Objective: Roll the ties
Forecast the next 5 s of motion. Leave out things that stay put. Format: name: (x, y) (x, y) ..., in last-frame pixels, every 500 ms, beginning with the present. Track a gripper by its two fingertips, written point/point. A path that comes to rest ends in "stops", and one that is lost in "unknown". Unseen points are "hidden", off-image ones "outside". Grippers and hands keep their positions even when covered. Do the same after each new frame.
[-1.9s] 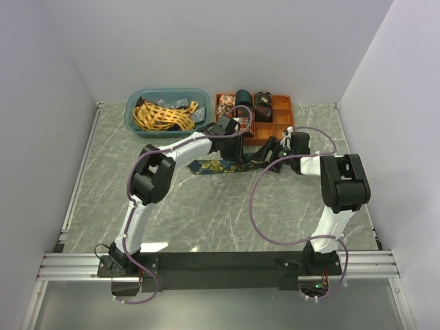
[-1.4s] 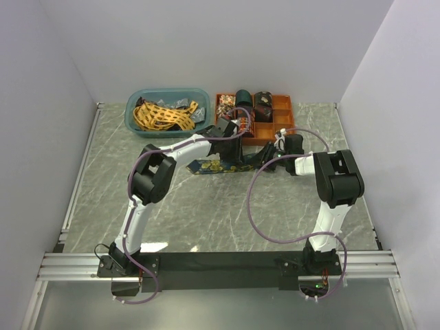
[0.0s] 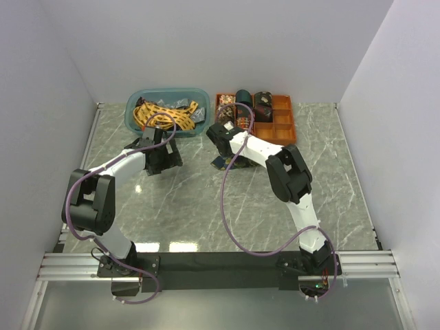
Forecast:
navy tie with yellow flowers: (236, 162) (236, 162) (234, 160) (234, 160) (235, 160) (238, 159) (242, 160) (244, 167) (239, 174) (240, 173) (243, 172)
robot's left gripper: (161, 171)/(181, 164) (163, 171)/(183, 164) (187, 152)/(205, 147) (229, 152)/(238, 151) (234, 159)/(240, 159) (235, 159)/(241, 159) (223, 163)/(238, 160) (182, 159)/(198, 156) (217, 175)/(219, 176) (218, 180)/(219, 180) (219, 180)/(219, 180)
robot's right gripper: (249, 159)/(253, 156) (238, 165)/(249, 159) (231, 155)/(246, 152) (256, 157)/(271, 164) (250, 155)/(260, 162) (245, 155)/(253, 161) (248, 158)/(250, 159) (254, 168)/(257, 169) (246, 172)/(249, 172) (245, 171)/(248, 172) (249, 170)/(253, 171)

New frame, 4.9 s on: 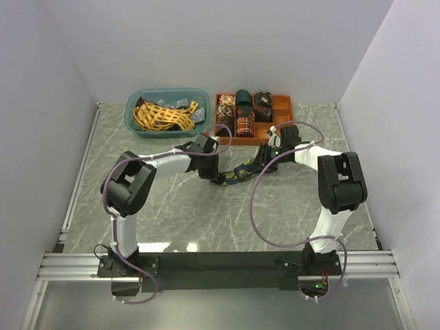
robot's left gripper: (218, 180)/(218, 180) (221, 182)/(221, 182) (221, 182)/(221, 182) (207, 184)/(221, 184) (181, 184)/(198, 180) (180, 182)/(198, 179) (180, 181)/(199, 177) (183, 174)/(202, 171) (207, 144)/(217, 143) (228, 156)/(233, 156) (233, 161)/(237, 161)
robot's right gripper: (249, 170)/(252, 171) (253, 168)/(256, 170) (253, 168)/(257, 170) (256, 160)/(261, 160) (252, 158)/(257, 156) (243, 164)/(247, 162) (238, 172)/(247, 167) (230, 175)/(243, 167) (252, 181)/(259, 179) (252, 184)/(252, 184) (249, 184)/(249, 184)

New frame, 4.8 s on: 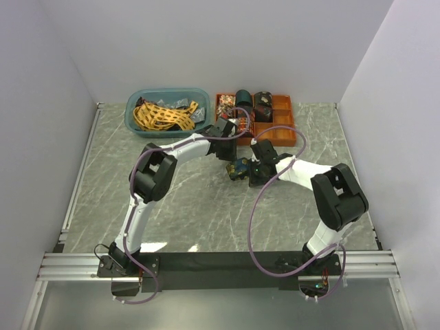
navy tie with yellow flowers: (239, 169) (238, 170) (238, 170) (238, 170) (239, 171) (241, 171) (241, 172) (242, 171) (254, 144) (268, 124) (269, 127)
robot's left gripper: (233, 160)/(236, 160) (235, 163)/(239, 163) (235, 164)/(239, 164) (210, 157)/(225, 154) (217, 173)/(228, 172) (226, 175)/(234, 175) (227, 176)/(234, 176) (227, 177)/(235, 177) (195, 160)/(214, 156) (144, 163)/(166, 156) (137, 175)/(159, 168)
robot's right gripper: (250, 184)/(250, 184) (244, 180)/(244, 180) (243, 179)/(243, 179) (250, 175)/(261, 174) (245, 153)/(259, 154) (239, 160)/(250, 161) (238, 166)/(246, 167) (240, 167)/(244, 168) (249, 142)/(254, 142) (273, 109)/(280, 110) (268, 125)/(274, 127)

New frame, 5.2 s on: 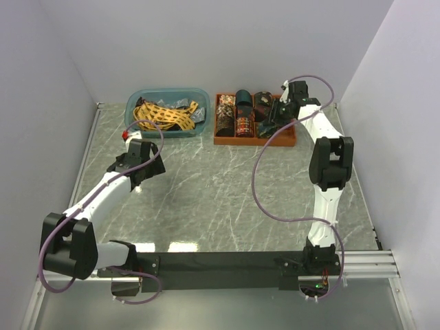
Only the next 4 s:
robot's left gripper: (136, 175)/(159, 168) (136, 175)/(158, 168) (136, 176)/(158, 169) (136, 176)/(158, 169) (136, 175)/(158, 168) (120, 162)/(143, 151) (70, 182)/(86, 162) (82, 185)/(101, 168) (86, 183)/(107, 166)
robot's right gripper: (264, 125)/(271, 127) (261, 126)/(268, 128) (262, 129)/(268, 132) (261, 126)/(271, 131) (264, 121)/(277, 126) (293, 112)/(310, 121) (328, 149)/(351, 161) (332, 160)/(355, 172) (328, 160)/(352, 170)

